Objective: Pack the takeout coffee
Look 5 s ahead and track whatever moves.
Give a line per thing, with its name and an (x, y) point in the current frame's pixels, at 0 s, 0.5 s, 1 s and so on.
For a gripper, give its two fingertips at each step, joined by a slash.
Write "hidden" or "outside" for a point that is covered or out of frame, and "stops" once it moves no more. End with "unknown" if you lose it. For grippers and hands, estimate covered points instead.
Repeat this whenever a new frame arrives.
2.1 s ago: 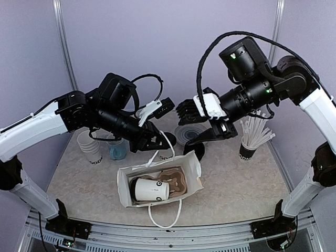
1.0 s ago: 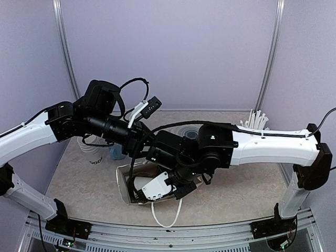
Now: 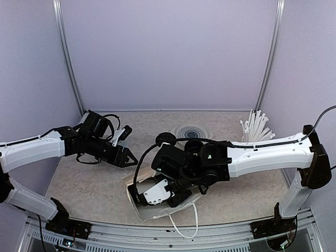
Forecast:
brown paper bag: (164, 192) (161, 181) (161, 180) (163, 180) (164, 181) (165, 180) (166, 178) (167, 174) (164, 167) (161, 157) (160, 155)
white lidded coffee cup: (150, 191) (147, 191) (148, 189) (150, 189) (150, 190) (151, 187) (153, 178) (153, 167) (150, 144) (150, 114) (154, 100)
robot's left gripper: (128, 161)/(137, 163) (136, 168)/(142, 170) (130, 157)/(138, 159) (117, 120)/(123, 124) (140, 130)/(142, 135) (150, 132)/(150, 136) (155, 129)/(155, 129) (150, 118)/(150, 118) (149, 106)/(149, 106) (146, 104)/(153, 109) (107, 80)/(116, 93)
robot's right gripper: (166, 199)/(157, 180) (158, 196)/(151, 175) (157, 191)/(153, 179) (161, 194)/(157, 182) (161, 194)/(156, 183) (161, 194)/(156, 183) (160, 189)/(155, 178) (167, 171)/(162, 158) (164, 142)/(160, 128) (161, 118)/(161, 103) (166, 107)/(166, 93)

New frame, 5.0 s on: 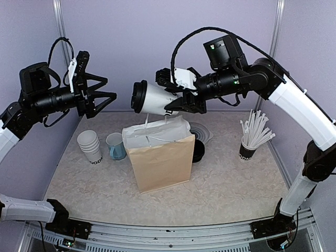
brown paper bag: (160, 155) (160, 155) (160, 155) (160, 155) (160, 155) (161, 157) (162, 160) (158, 166) (161, 171) (157, 188) (155, 193)
white lidded coffee cup: (154, 99) (154, 100) (157, 103) (143, 101) (130, 99) (136, 121) (151, 138) (150, 154) (150, 171) hidden hidden
brown cardboard cup carrier: hidden hidden hidden hidden hidden hidden hidden hidden (166, 177) (165, 185) (164, 188)
robot's left gripper: (107, 81)/(116, 95) (131, 92)/(134, 108) (138, 95)/(140, 108) (129, 89)/(134, 100) (108, 94)/(115, 103) (115, 112)/(123, 121) (136, 130)/(147, 142) (139, 142)/(151, 158) (136, 159)/(148, 177) (132, 179)/(145, 199) (128, 178)/(141, 197)
robot's right gripper: (166, 107)/(166, 93) (166, 108)/(165, 94) (167, 111)/(167, 97) (170, 117)/(168, 88) (168, 128)/(167, 111) (164, 123)/(164, 122) (165, 130)/(165, 130) (167, 134)/(167, 132) (178, 105)/(177, 95) (168, 132)/(168, 126) (154, 150)/(154, 144)

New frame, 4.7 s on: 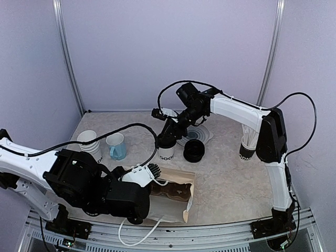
white lidded coffee cup: (166, 146) (161, 144) (157, 144) (155, 146) (155, 146) (156, 145) (158, 145) (158, 146) (156, 145) stops
robot's left gripper: (128, 179)/(141, 198) (130, 177)/(143, 197) (130, 173)/(143, 192) (135, 174)/(147, 194) (139, 176)/(150, 196) (143, 179)/(153, 198) (143, 184)/(152, 204) (143, 185)/(151, 204) (143, 185)/(152, 204) (139, 183)/(150, 202) (139, 186)/(150, 204)
robot's right gripper: (163, 141)/(163, 135) (153, 151)/(153, 145) (160, 158)/(161, 153) (163, 165)/(163, 160) (161, 170)/(162, 164) (160, 176)/(161, 170) (162, 178)/(163, 173) (164, 180)/(164, 174) (164, 179)/(165, 173) (172, 148)/(169, 136) (187, 144)/(180, 129)

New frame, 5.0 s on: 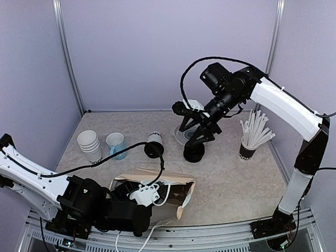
brown paper bag: (152, 197) (151, 192) (151, 190) (150, 188) (148, 186) (148, 188) (147, 190) (146, 189) (143, 189) (138, 191) (135, 193)
white lidded coffee cup: (154, 145) (156, 145) (156, 145) (156, 145) (155, 145) (155, 145) (156, 145) (155, 141) (142, 132) (140, 119) (145, 111)
brown cardboard cup carrier: (162, 192) (159, 185) (158, 183) (156, 180) (152, 177) (154, 181) (154, 182) (153, 181) (148, 180) (146, 184) (144, 185)
robot's left gripper: (139, 186)/(150, 204) (137, 182)/(149, 199) (137, 180)/(150, 197) (137, 179)/(150, 195) (135, 182)/(147, 199) (132, 179)/(145, 195) (131, 181)/(143, 198) (130, 181)/(143, 197) (126, 181)/(140, 196) (125, 182)/(140, 197) (123, 187)/(138, 201)
robot's right gripper: (187, 146)/(181, 132) (182, 174)/(173, 159) (181, 174)/(175, 163) (176, 175)/(172, 166) (170, 158)/(169, 158) (174, 165)/(174, 165) (185, 132)/(181, 118) (162, 147)/(162, 142) (146, 159)/(146, 154) (153, 172)/(151, 167) (154, 171)/(152, 166)

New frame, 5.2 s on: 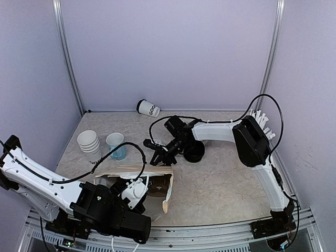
brown paper bag: (134, 193) (133, 193) (139, 193) (150, 191) (141, 192) (137, 186) (137, 186) (137, 186) (135, 186) (139, 186) (146, 187)
white lidded coffee cup: hidden (136, 193) (143, 195) (152, 193) hidden (135, 182) (137, 183) (138, 184) (137, 185) hidden hidden
white lidded coffee cup: (148, 109) (148, 109) (146, 111) (145, 112) (143, 116) (142, 119) (142, 119) (142, 118) stops
brown cardboard cup carrier: (143, 185) (143, 184) (145, 185) (150, 183) (147, 185) (144, 177) (145, 176) (145, 177) (144, 177) (148, 178) (154, 178)
robot's left gripper: (124, 188)/(139, 202) (126, 188)/(142, 201) (131, 190)/(145, 205) (142, 186)/(156, 203) (123, 192)/(138, 208) (121, 179)/(137, 193) (124, 180)/(140, 194) (126, 180)/(141, 194) (126, 180)/(141, 194) (123, 186)/(137, 201) (126, 185)/(140, 201)
robot's right gripper: (153, 169)/(152, 164) (151, 167)/(150, 162) (139, 153)/(138, 146) (139, 166)/(137, 160) (153, 155)/(151, 149) (182, 139)/(175, 126) (167, 174)/(158, 160) (155, 187)/(145, 173) (143, 178)/(143, 177) (154, 158)/(154, 158) (160, 163)/(160, 163)

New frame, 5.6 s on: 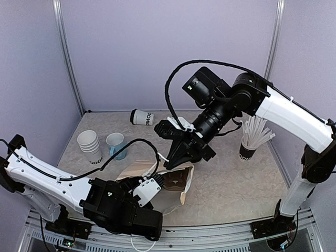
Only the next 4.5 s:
brown paper bag: (154, 188) (157, 185) (155, 184) (156, 183) (154, 184) (151, 183) (153, 183) (159, 183) (166, 186) (169, 181)
brown cardboard cup carrier: (161, 178) (164, 176) (163, 173) (163, 172) (161, 175) (158, 176) (158, 177) hidden hidden hidden
robot's left gripper: (131, 182)/(145, 198) (136, 181)/(149, 197) (135, 181)/(147, 197) (137, 179)/(150, 195) (135, 176)/(148, 191) (135, 177)/(147, 192) (135, 177)/(148, 192) (141, 182)/(153, 199) (147, 185)/(158, 202) (150, 183)/(161, 199)
robot's right gripper: (167, 168)/(167, 168) (180, 154)/(169, 140) (167, 126)/(167, 122) (154, 146)/(155, 142) (145, 158)/(145, 153) (147, 163)/(147, 159) (146, 168)/(146, 164) (149, 182)/(148, 178) (158, 173)/(155, 167) (171, 151)/(168, 144)

